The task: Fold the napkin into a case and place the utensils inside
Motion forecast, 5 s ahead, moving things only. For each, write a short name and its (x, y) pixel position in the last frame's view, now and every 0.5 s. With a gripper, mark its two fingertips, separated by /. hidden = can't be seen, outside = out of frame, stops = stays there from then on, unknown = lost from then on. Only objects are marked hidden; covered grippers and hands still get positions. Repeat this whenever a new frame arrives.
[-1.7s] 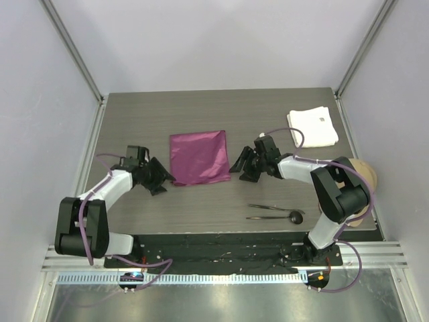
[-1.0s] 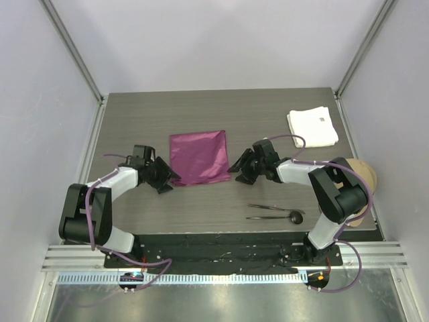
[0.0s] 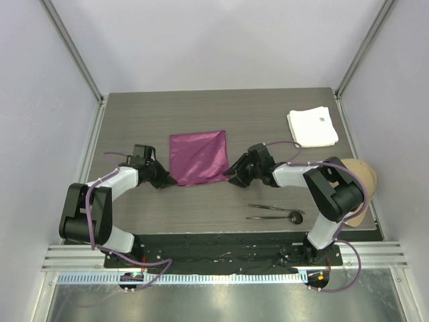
magenta napkin: (199, 158) (199, 158) (199, 159) (200, 159) (200, 160) (200, 160) (200, 158) (199, 152) (200, 142) (201, 138) (200, 144)
robot's left gripper: (176, 182)/(176, 182) (175, 181)/(176, 181) (176, 181)/(176, 181) (176, 181)/(176, 180) (176, 180)/(176, 180) (176, 180)/(176, 180) (176, 172)/(176, 171) (169, 127)/(169, 127) (175, 104)/(175, 104) (176, 96)/(176, 96) (172, 103)/(172, 103)
robot's right gripper: (224, 174)/(230, 181) (227, 178)/(229, 181) (228, 179)/(231, 181) (229, 180)/(231, 182) (229, 180)/(231, 182) (229, 179)/(230, 180) (229, 172)/(229, 172) (221, 121)/(221, 122) (217, 100)/(217, 100) (225, 89)/(225, 89) (223, 117)/(224, 117)

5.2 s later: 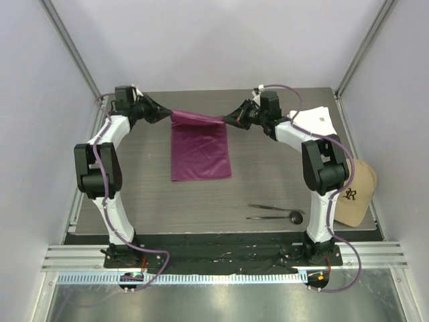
magenta napkin: (200, 147) (200, 153) (200, 155) (200, 156) (199, 157) (199, 158) stops
robot's left gripper: (172, 112)/(172, 112) (172, 143)/(172, 143) (177, 169)/(177, 169) (176, 173)/(176, 173) (176, 178)/(176, 177) (175, 180)/(175, 179) (175, 183)/(176, 183) (175, 184)/(176, 183) (165, 177)/(168, 174) (178, 180)/(179, 180) (174, 181)/(176, 180)
robot's right gripper: (224, 120)/(224, 120) (223, 146)/(223, 147) (224, 161)/(224, 161) (226, 166)/(226, 166) (228, 171)/(228, 171) (228, 172)/(228, 172) (229, 175)/(229, 176) (229, 176)/(229, 176) (228, 176)/(228, 176) (227, 170)/(233, 174) (218, 149)/(224, 151)

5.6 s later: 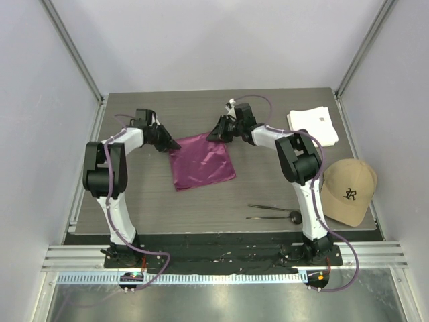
robot's left gripper: (179, 147)/(180, 147) (174, 147)/(174, 147) (172, 139)/(173, 137) (167, 141)/(168, 140) (164, 137)/(166, 136) (177, 171)/(178, 171) (168, 184)/(170, 183) (208, 167)/(212, 167) (223, 164)/(230, 166) (224, 176)/(230, 178) (225, 175)/(228, 176)
robot's right gripper: (206, 139)/(208, 140) (214, 135)/(215, 135) (213, 132)/(213, 133) (209, 128)/(209, 129) (217, 129)/(218, 129) (202, 151)/(203, 152) (219, 173)/(219, 174) (235, 169)/(237, 170) (253, 173)/(255, 174) stops

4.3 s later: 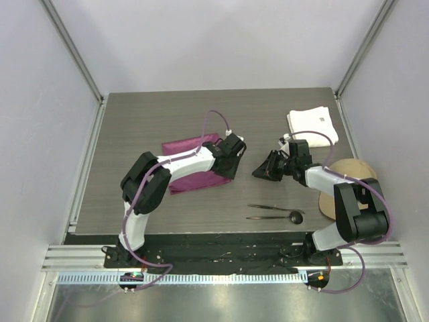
robot's left gripper: (225, 175)/(232, 177) (224, 175)/(228, 177) (224, 175)/(228, 176) (222, 177)/(227, 179) (224, 178)/(227, 179) (224, 179)/(226, 179) (225, 174)/(225, 174) (203, 162)/(203, 162) (174, 142)/(174, 142) (172, 145)/(172, 145) (171, 140)/(171, 140)
robot's right gripper: (253, 173)/(255, 175) (253, 175)/(254, 176) (252, 174)/(254, 176) (250, 175)/(251, 176) (248, 175)/(250, 177) (248, 176)/(249, 177) (243, 179)/(245, 180) (218, 170)/(219, 170) (213, 175)/(213, 175) (211, 173)/(211, 173) (209, 170)/(210, 170)

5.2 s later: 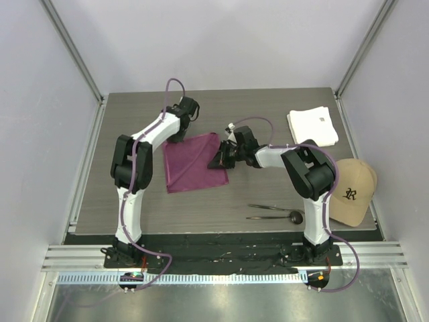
robot's left gripper: (169, 141)/(169, 141) (164, 141)/(169, 143) (174, 145)/(178, 145) (186, 180)/(187, 180) (181, 169)/(182, 169) (170, 182)/(170, 182) (164, 179)/(164, 179) (180, 176)/(180, 176) (169, 186)/(169, 186) (165, 185)/(165, 185) (149, 163)/(156, 153)
robot's right gripper: (208, 167)/(208, 167) (206, 161)/(207, 161) (205, 146)/(207, 147) (201, 147)/(201, 148) (197, 148)/(197, 148) (195, 147)/(195, 147) (197, 143)/(197, 143) (195, 137)/(195, 137) (203, 135)/(203, 135) (206, 130)/(206, 130) (212, 127)/(226, 129)

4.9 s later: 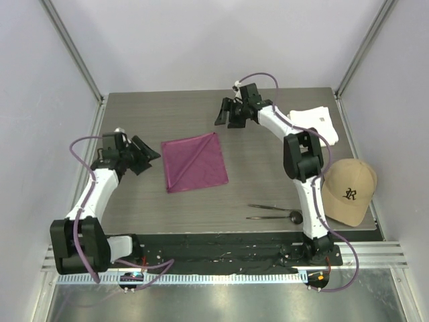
robot's left gripper: (151, 164)/(159, 155) (129, 151)/(133, 139) (109, 156)/(111, 143) (108, 156)/(108, 144) (110, 157)/(110, 145) (115, 155)/(116, 141) (148, 159)/(153, 145) (158, 159)/(165, 147) (160, 159)/(166, 147) (163, 157)/(169, 147) (164, 155)/(166, 151)
robot's right gripper: (214, 125)/(226, 127) (170, 168)/(187, 160) (166, 183)/(177, 177) (164, 187)/(174, 181) (166, 189)/(173, 185) (171, 186)/(171, 186) (183, 186)/(183, 186) (184, 181)/(184, 181) (183, 178)/(183, 178) stops

